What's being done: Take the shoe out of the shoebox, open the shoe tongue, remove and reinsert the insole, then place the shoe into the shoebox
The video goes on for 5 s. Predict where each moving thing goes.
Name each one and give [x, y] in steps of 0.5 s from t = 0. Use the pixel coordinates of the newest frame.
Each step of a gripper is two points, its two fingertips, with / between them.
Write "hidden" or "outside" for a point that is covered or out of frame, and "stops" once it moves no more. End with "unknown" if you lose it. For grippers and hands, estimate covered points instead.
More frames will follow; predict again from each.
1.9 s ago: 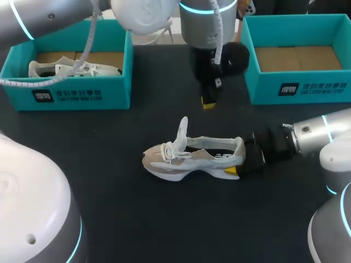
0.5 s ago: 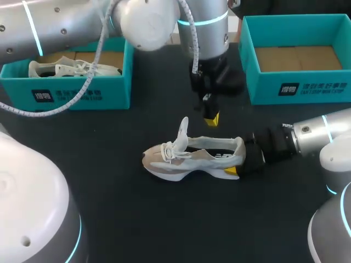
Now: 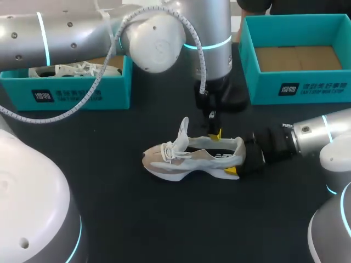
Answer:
blue and black insole: [195, 156] [195, 156] [195, 156] [195, 156] [195, 156] [195, 156] [195, 156] [195, 154] [195, 151] [195, 147] [194, 141]
robot's left gripper: [216, 140]/[216, 140] [215, 142]/[215, 143] [219, 153]/[219, 154] [211, 161]/[211, 162] [212, 159]/[212, 159] [213, 163]/[212, 164] [212, 161]/[209, 169] [211, 162]/[210, 164] [209, 152]/[209, 153] [207, 143]/[207, 144] [200, 132]/[200, 133]

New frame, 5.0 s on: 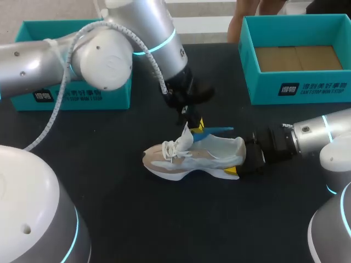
blue and black insole: [194, 141] [198, 139] [205, 136] [207, 141] [208, 142] [208, 143] [209, 143] [210, 143] [211, 143] [219, 137] [227, 125]
robot's left gripper: [200, 132]/[200, 133] [207, 131]/[207, 131] [216, 130]/[216, 130] [218, 135]/[218, 138] [222, 129]/[220, 142] [220, 131]/[219, 145] [221, 138]/[221, 151] [221, 134]/[223, 146] [224, 140]/[224, 142] [231, 135]/[231, 137] [242, 120]/[242, 122]

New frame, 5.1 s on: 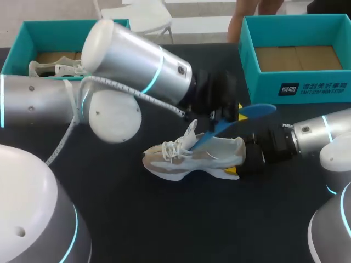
blue and black insole: [229, 123] [228, 103] [225, 85] [216, 78] [214, 76] [219, 68] [218, 71] [217, 73] [204, 77] [195, 72] [194, 68]
robot's left gripper: [244, 118]/[244, 119] [250, 95]/[249, 96] [239, 76]/[239, 77] [221, 68]/[220, 69] [219, 64]/[218, 65] [224, 44]/[223, 44] [222, 44]/[221, 44] [224, 44]/[223, 43] [209, 44]/[209, 43] [201, 41]/[200, 40] [202, 36]/[202, 35]

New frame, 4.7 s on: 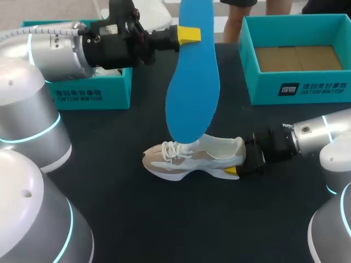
robot's right gripper: [225, 172]/[223, 152] [225, 172]/[223, 152] [225, 172]/[223, 152] [225, 175]/[223, 151] [230, 173]/[229, 150] [231, 158]/[232, 136] [227, 157]/[230, 134] [224, 156]/[226, 131] [223, 156]/[225, 131] [221, 152]/[224, 128] [212, 151]/[214, 128]

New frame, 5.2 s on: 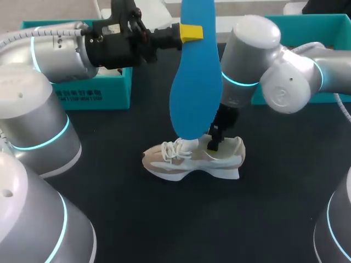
beige and white sneaker: [194, 157] [194, 155] [191, 145] [197, 138] [193, 141] [191, 149] [190, 155] stops
robot's right gripper: [210, 154]/[211, 138] [210, 149]/[210, 148] [212, 147]/[212, 147] [216, 147]/[217, 147] [211, 152]/[211, 152] [205, 163]/[206, 163] [196, 161]/[209, 162] [195, 153]/[218, 156] [200, 150]/[218, 153] [208, 139]/[217, 149] [222, 109]/[224, 125]

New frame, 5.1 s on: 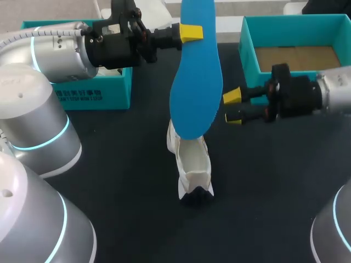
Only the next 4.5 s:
blue and black insole: [196, 66] [196, 66] [196, 65] [179, 65] [173, 57] [173, 54] [172, 72] [171, 86] [172, 93] [181, 104]
robot's left gripper: [202, 36]/[202, 35] [202, 36]/[202, 35] [202, 34]/[201, 33] [184, 50]/[184, 50] [178, 51]/[178, 52] [178, 52]/[178, 54] [172, 75]/[172, 77] [170, 90]/[170, 92] [172, 104]/[172, 105] [182, 117]/[181, 119]
robot's right gripper: [224, 103]/[225, 120] [230, 94]/[232, 114] [231, 94]/[232, 114] [231, 94]/[232, 114] [231, 94]/[232, 114] [231, 94]/[232, 114] [231, 94]/[232, 114] [231, 94]/[232, 114] [230, 93]/[230, 113] [211, 87]/[211, 109]

